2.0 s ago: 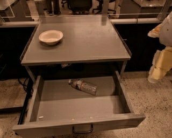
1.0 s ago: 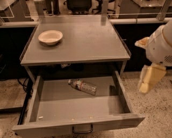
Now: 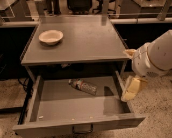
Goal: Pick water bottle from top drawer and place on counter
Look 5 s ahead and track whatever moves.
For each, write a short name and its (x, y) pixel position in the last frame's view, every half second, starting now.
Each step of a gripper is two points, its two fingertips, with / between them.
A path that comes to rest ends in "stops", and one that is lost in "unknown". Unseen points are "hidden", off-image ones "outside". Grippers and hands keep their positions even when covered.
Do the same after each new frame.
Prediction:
robot gripper with yellow fingers: (123, 52)/(123, 100) (118, 55)/(115, 99) (113, 58)/(106, 97) (109, 63)/(103, 101) (101, 73)/(94, 109) (94, 78)/(87, 112) (90, 75)/(83, 108) (91, 73)/(84, 104) (93, 71)/(85, 100) (92, 73)/(84, 100) (90, 75)/(82, 101)

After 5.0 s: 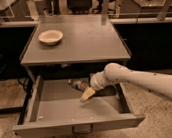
clear plastic water bottle: (84, 87) (83, 87) (83, 87) (83, 87) (83, 87) (88, 88) (94, 87) (104, 74) (109, 60) (102, 51) (94, 44)
robot gripper with yellow fingers: (90, 75)/(82, 101) (88, 78)/(82, 96) (86, 81)/(82, 91) (86, 81)/(82, 91) (86, 81)/(82, 91) (93, 83)/(89, 94) (100, 83)/(96, 94) (110, 70)/(106, 82) (116, 56)/(112, 69) (108, 45)/(106, 58) (100, 38)/(99, 51)

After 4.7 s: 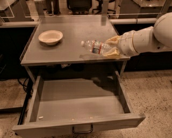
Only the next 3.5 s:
clear plastic water bottle: (99, 48) (92, 43) (88, 44) (87, 48) stops
robot gripper with yellow fingers: (105, 42)/(103, 55) (97, 36)/(97, 49) (93, 37)/(94, 49) (91, 41)/(92, 52) (91, 42)/(91, 53) (91, 41)/(92, 55) (93, 36)/(95, 61) (95, 34)/(97, 64)

